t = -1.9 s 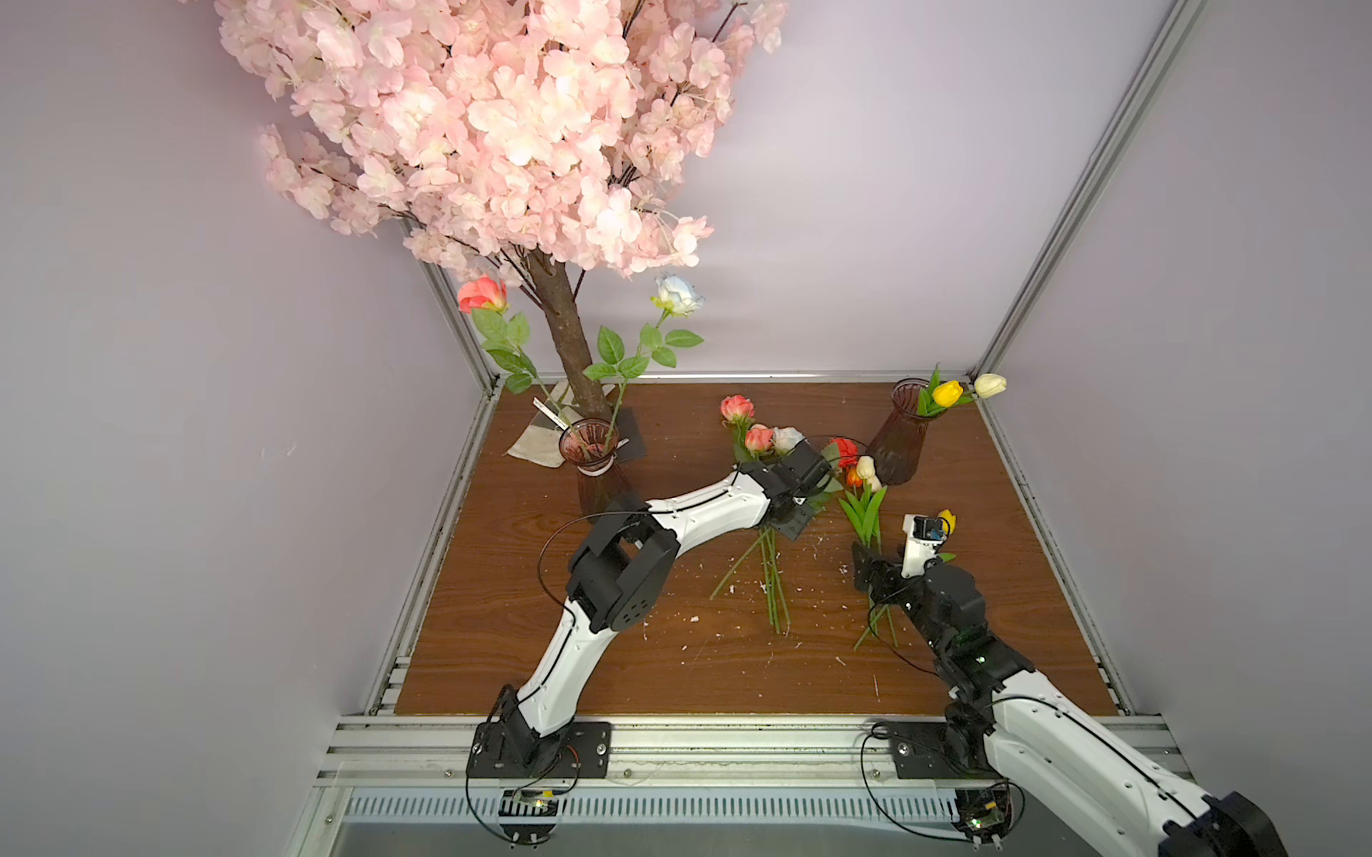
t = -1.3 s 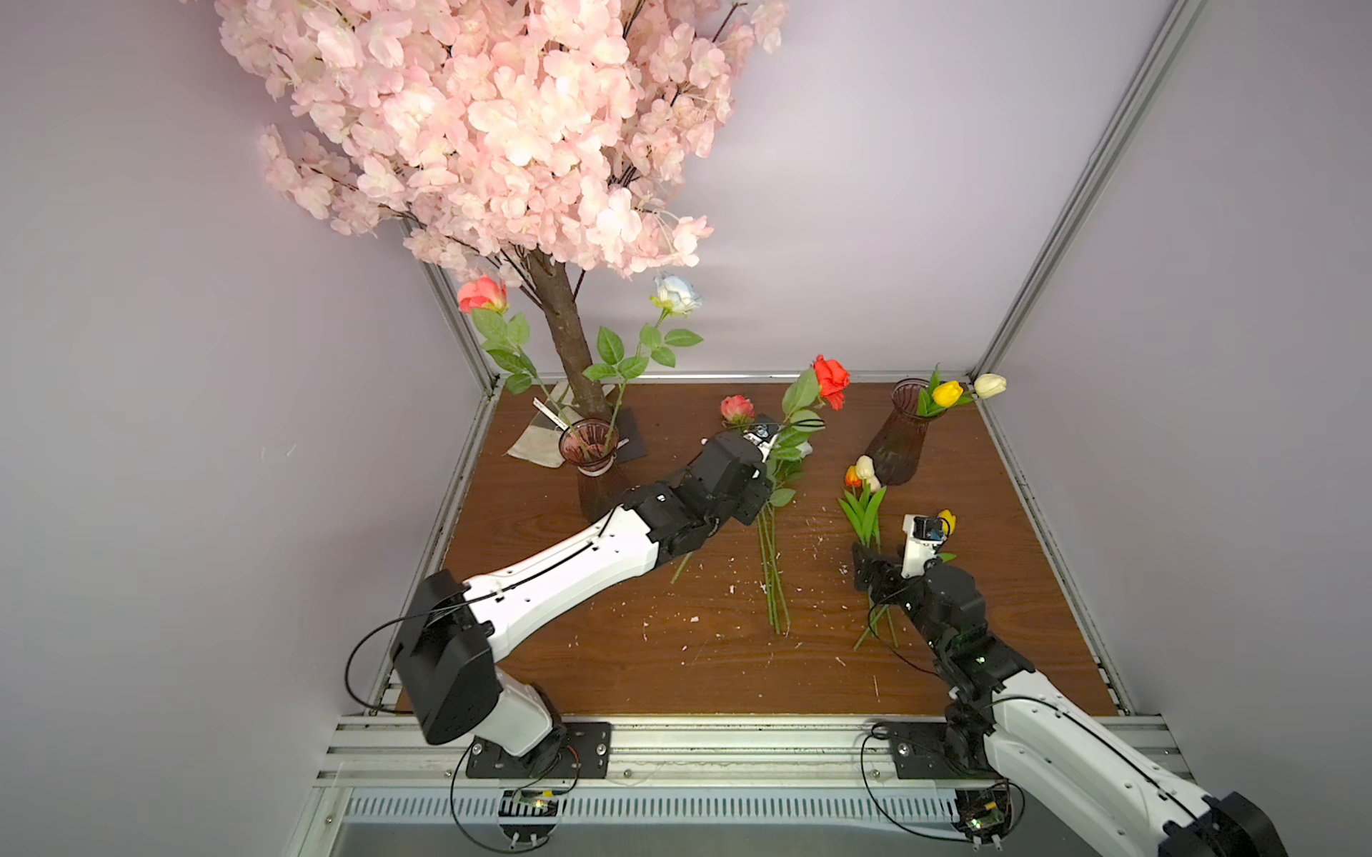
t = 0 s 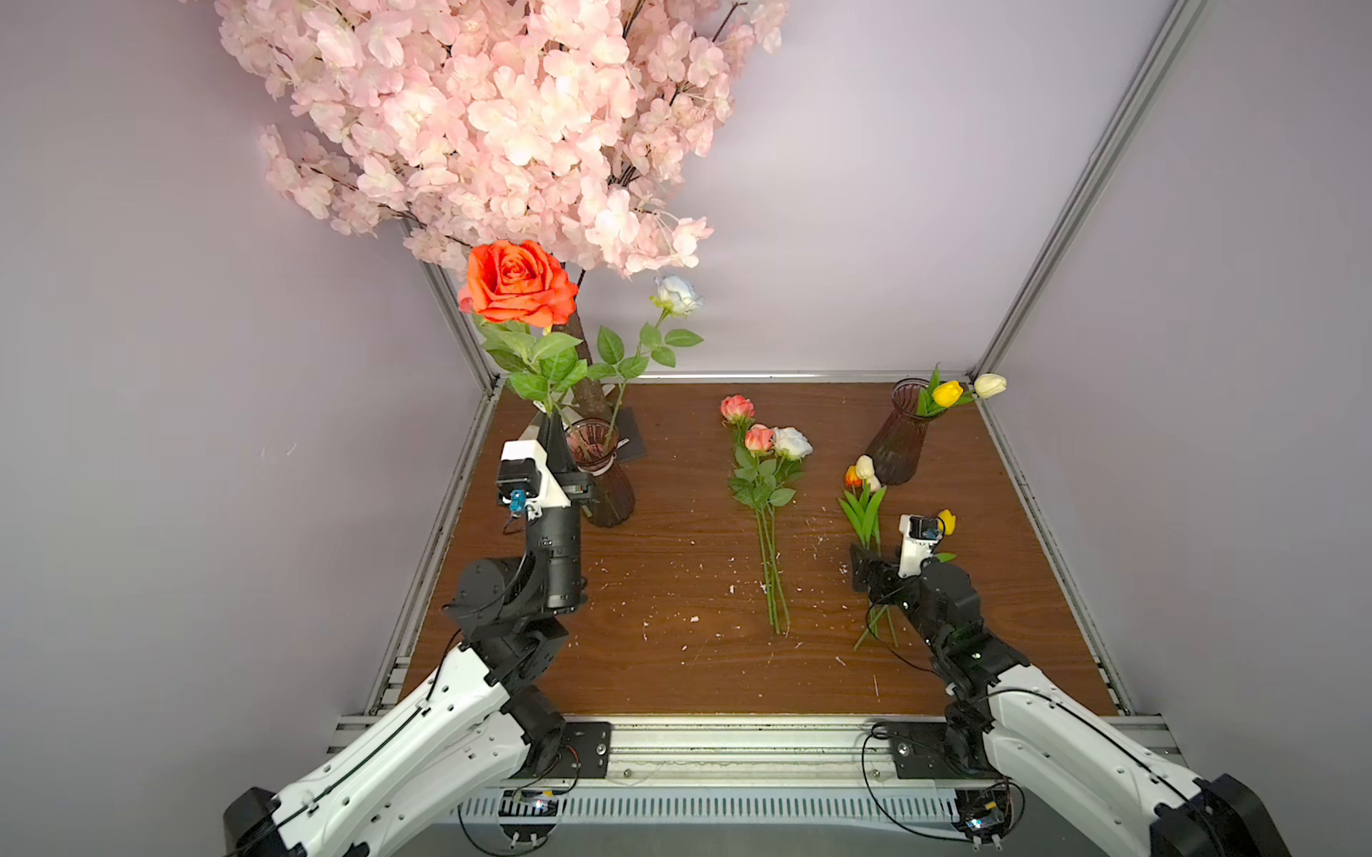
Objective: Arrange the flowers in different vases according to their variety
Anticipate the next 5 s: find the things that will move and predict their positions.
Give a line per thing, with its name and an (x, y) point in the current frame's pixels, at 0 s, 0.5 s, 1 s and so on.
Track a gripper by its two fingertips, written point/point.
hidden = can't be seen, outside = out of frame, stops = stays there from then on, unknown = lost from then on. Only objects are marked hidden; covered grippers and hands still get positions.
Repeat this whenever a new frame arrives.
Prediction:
red rose: (545, 381) (512, 313) (551, 337) (568, 366) (594, 388) (604, 399) stops
cream tulip: (866, 536) (866, 536) (866, 536) (866, 536) (866, 536) (866, 536) (866, 536) (866, 536) (866, 536) (862, 533) (857, 508)
left gripper: (549, 418)/(557, 416) (523, 351)/(532, 349) (553, 365)/(562, 363) (575, 388)/(583, 386) (554, 401)/(586, 393) (563, 409)/(609, 402) (622, 448)/(667, 450) (652, 487)/(692, 491) (657, 495)/(696, 499) stops

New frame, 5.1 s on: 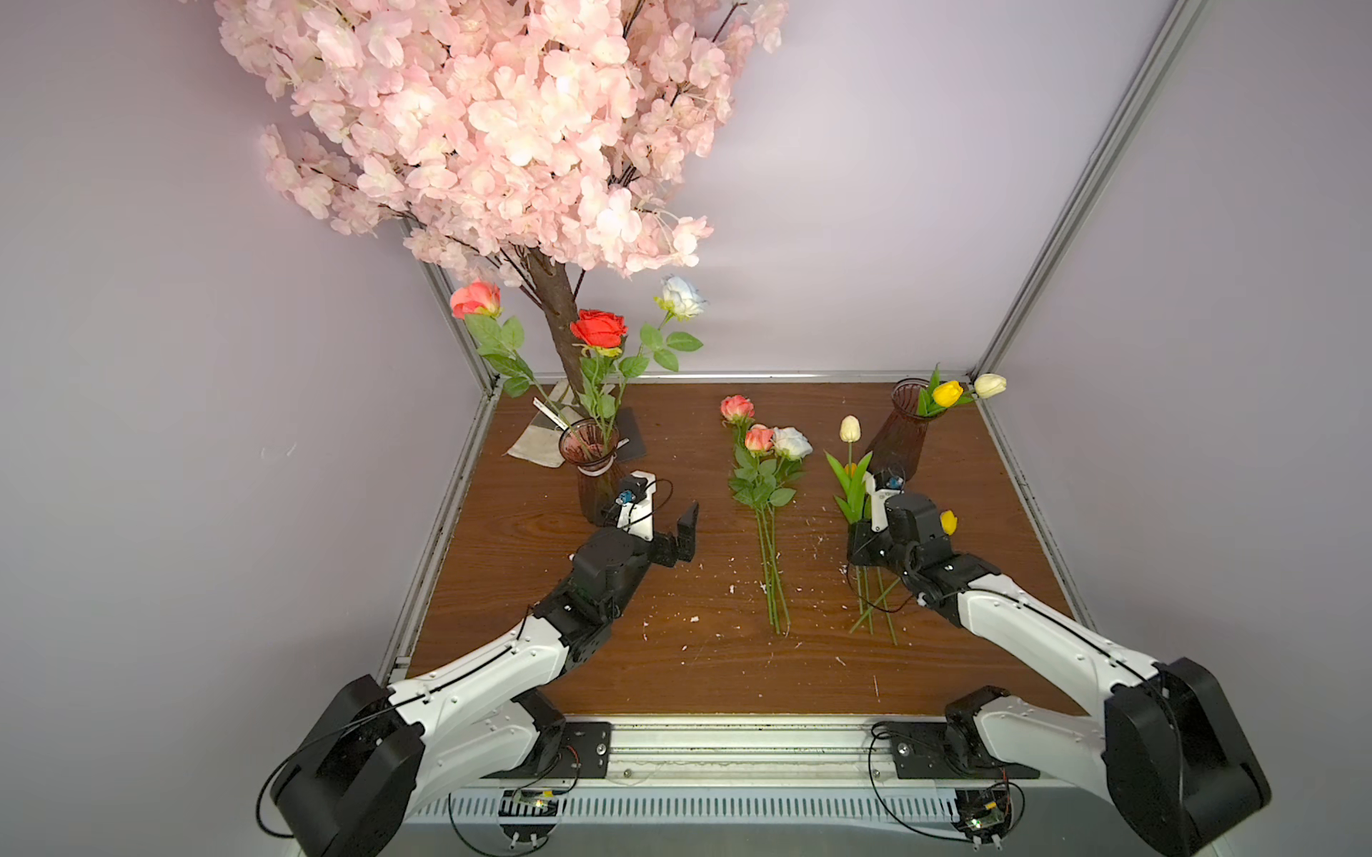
cream tulip: (855, 501) (905, 393) (946, 307) (963, 286) (941, 345) (919, 389) (925, 398) stops
right gripper: (855, 529)/(864, 529) (891, 428)/(900, 429) (920, 350)/(929, 352) (930, 337)/(938, 339) (924, 358)/(933, 360) (930, 338)/(962, 348) (919, 436)/(950, 448) (901, 533)/(926, 546) (888, 578)/(910, 593) (880, 578)/(899, 593) (879, 577)/(891, 587)

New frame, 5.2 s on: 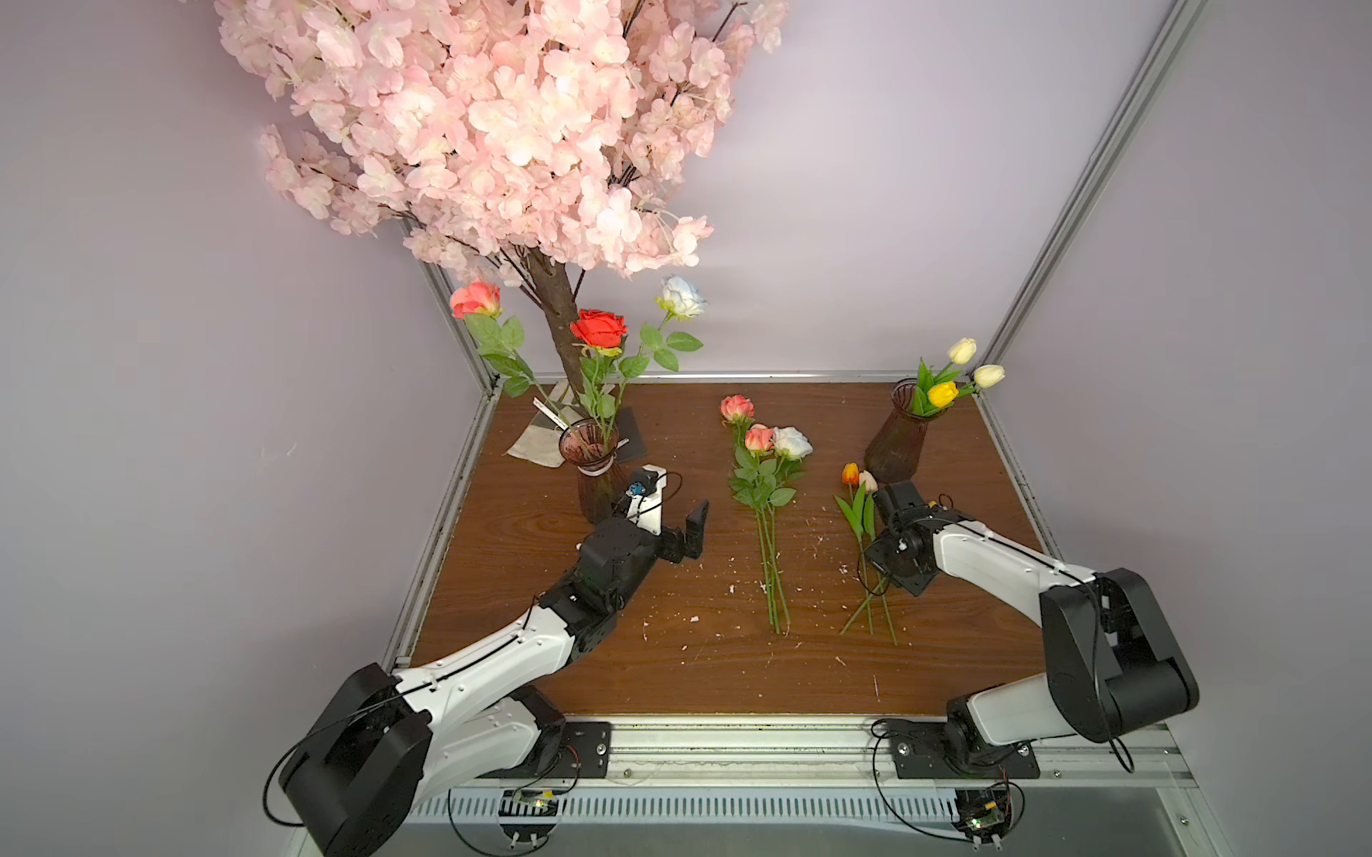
yellow tulip: (905, 561) (924, 484) (946, 387) (938, 302) (915, 286) (905, 315) (900, 377) (913, 391) stops
left gripper: (669, 495)/(707, 501) (670, 499)/(709, 506) (670, 500)/(708, 507) (669, 498)/(707, 503) (668, 496)/(707, 501) (667, 495)/(705, 499) (667, 495)/(706, 500) (675, 501)/(714, 509) (695, 496)/(731, 505) (728, 503)/(759, 513) (749, 521)/(774, 528)
right gripper: (881, 576)/(888, 583) (903, 503)/(909, 508) (924, 411)/(930, 415) (917, 329)/(924, 332) (900, 318)/(909, 319) (895, 345)/(904, 345) (896, 351)/(912, 353) (895, 389)/(933, 398) (873, 487)/(908, 492) (871, 538)/(903, 545) (887, 542)/(916, 556)

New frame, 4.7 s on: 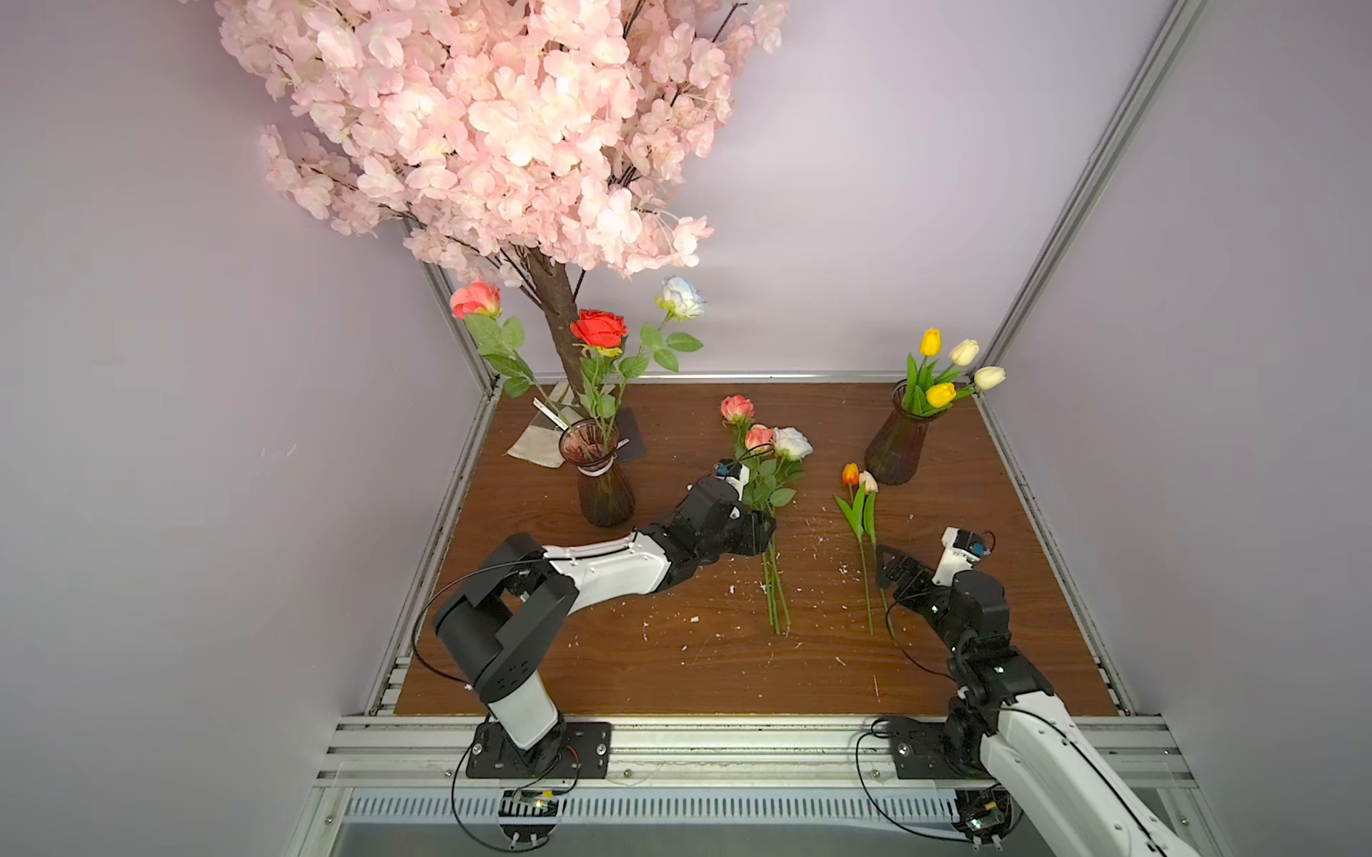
pink rose: (765, 510) (765, 510) (765, 510) (764, 508) (767, 504) (764, 473) (742, 435) (688, 402) (618, 396) (534, 392) (512, 323)
left gripper: (746, 514)/(774, 525) (752, 527)/(774, 531) (756, 529)/(776, 533) (757, 527)/(770, 529) (761, 523)/(769, 525) (756, 497)/(764, 499) (731, 470)/(739, 472) (675, 453)/(684, 455) (619, 438)/(628, 437) (553, 431)/(562, 428) (529, 354)/(538, 352)

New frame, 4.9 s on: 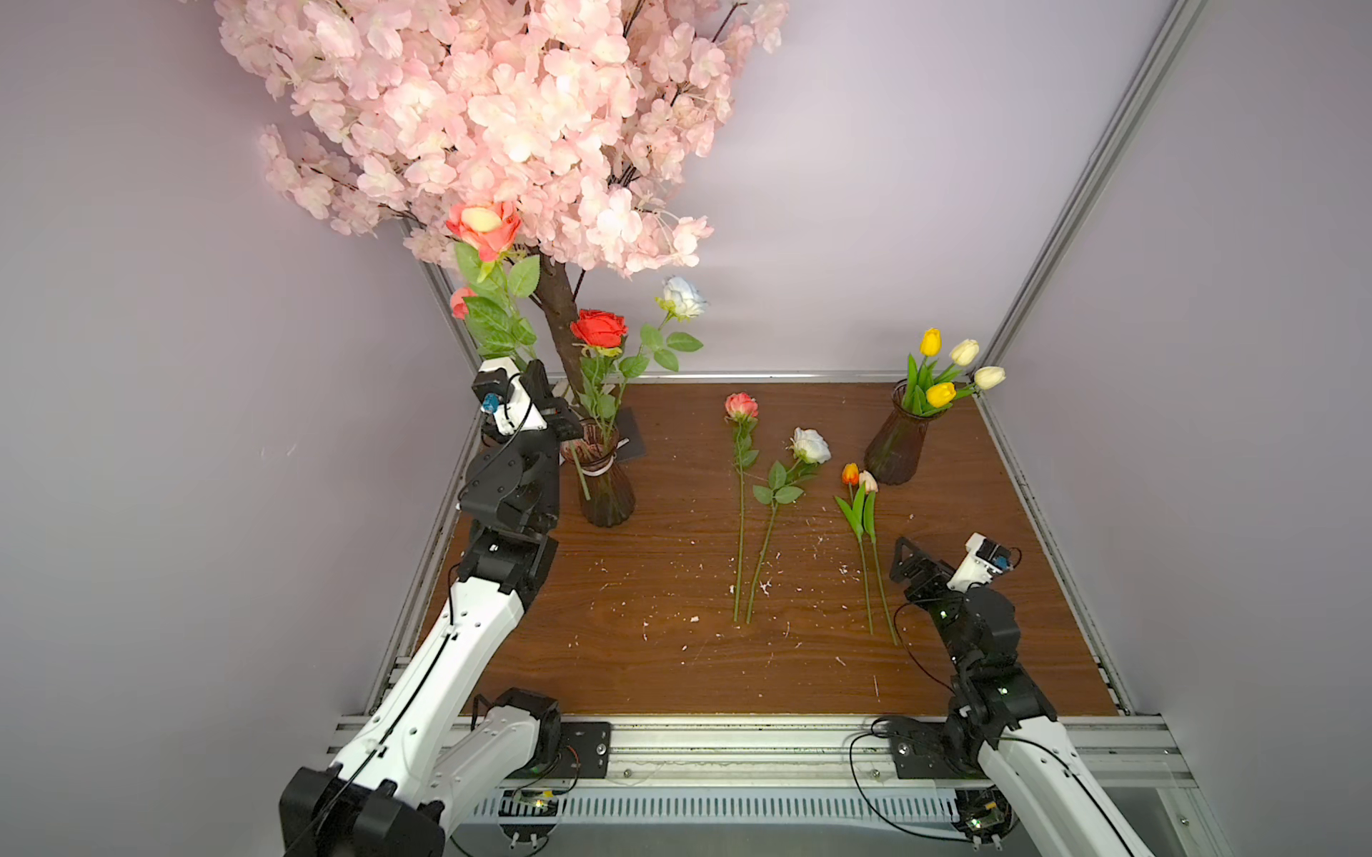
pink rose: (512, 330) (510, 296) (545, 345) (546, 370) (548, 396) stops
left gripper: (529, 362)/(538, 360) (529, 321)/(538, 319) (551, 360)/(560, 358) (550, 371)/(577, 367) (549, 383)/(594, 377) (609, 423)/(655, 422) (655, 478)/(696, 481) (663, 491)/(702, 496) stops
right gripper: (898, 538)/(926, 555) (898, 538)/(926, 555) (898, 538)/(926, 555) (895, 539)/(923, 555) (893, 540)/(920, 555) (874, 545)/(905, 555) (854, 542)/(886, 545) (859, 536)/(887, 538) (864, 536)/(889, 538) stops

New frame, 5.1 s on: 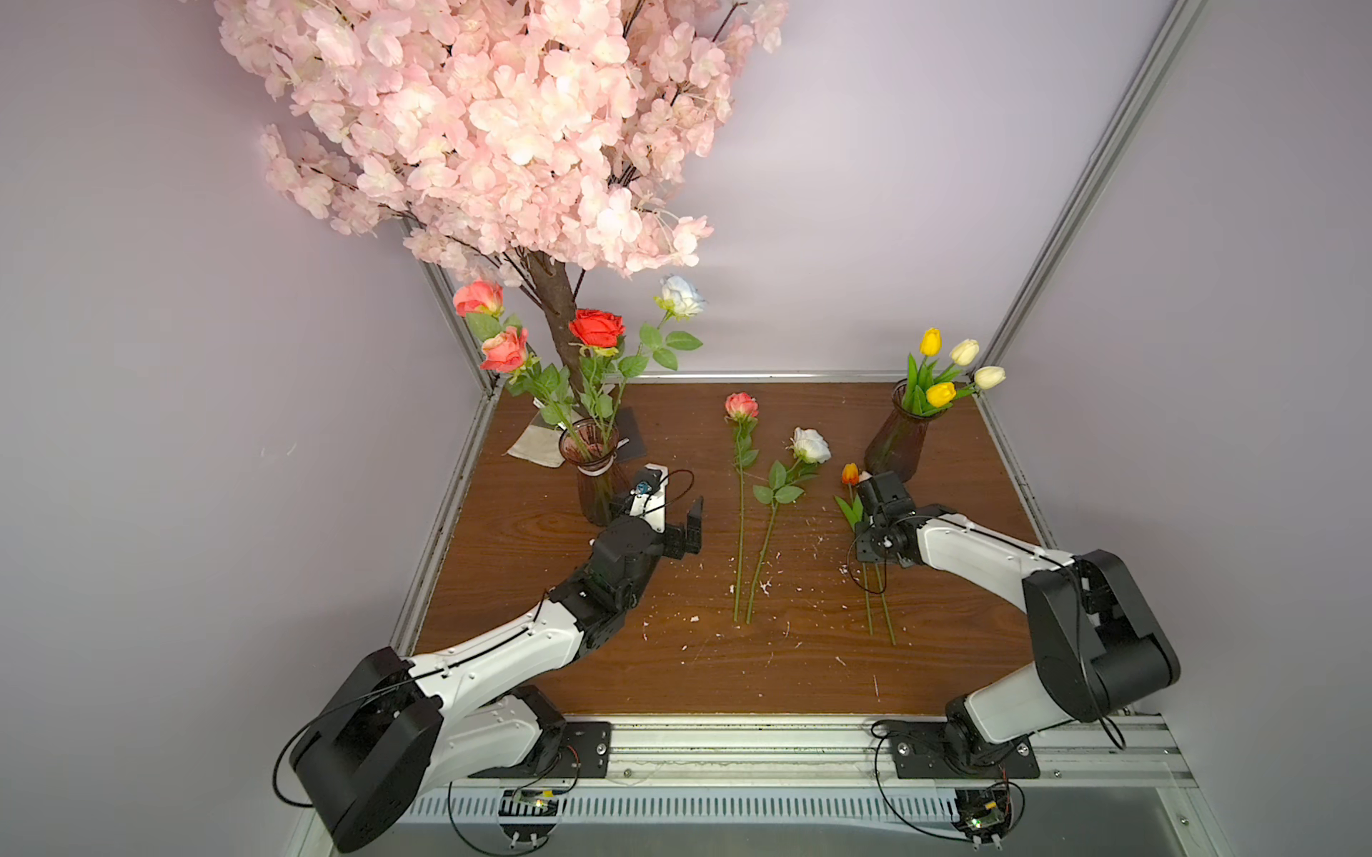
pale pink tulip: (877, 544) (875, 544) (872, 476) (903, 361) (938, 291) (928, 307) (907, 372) (896, 399) stops
left gripper: (665, 493)/(703, 497) (665, 493)/(703, 497) (665, 493)/(703, 497) (662, 492)/(701, 496) (662, 491)/(701, 494) (663, 491)/(701, 493) (664, 492)/(703, 494) (669, 493)/(707, 497) (683, 492)/(719, 499) (727, 491)/(756, 499) (752, 523)/(775, 530)
right gripper: (866, 546)/(883, 546) (868, 548)/(877, 548) (868, 493)/(877, 493) (888, 386)/(897, 387) (915, 330)/(923, 332) (910, 334)/(922, 338) (914, 313)/(945, 323) (905, 347)/(945, 356) (877, 480)/(911, 484) (873, 530)/(905, 535) (878, 542)/(908, 552)

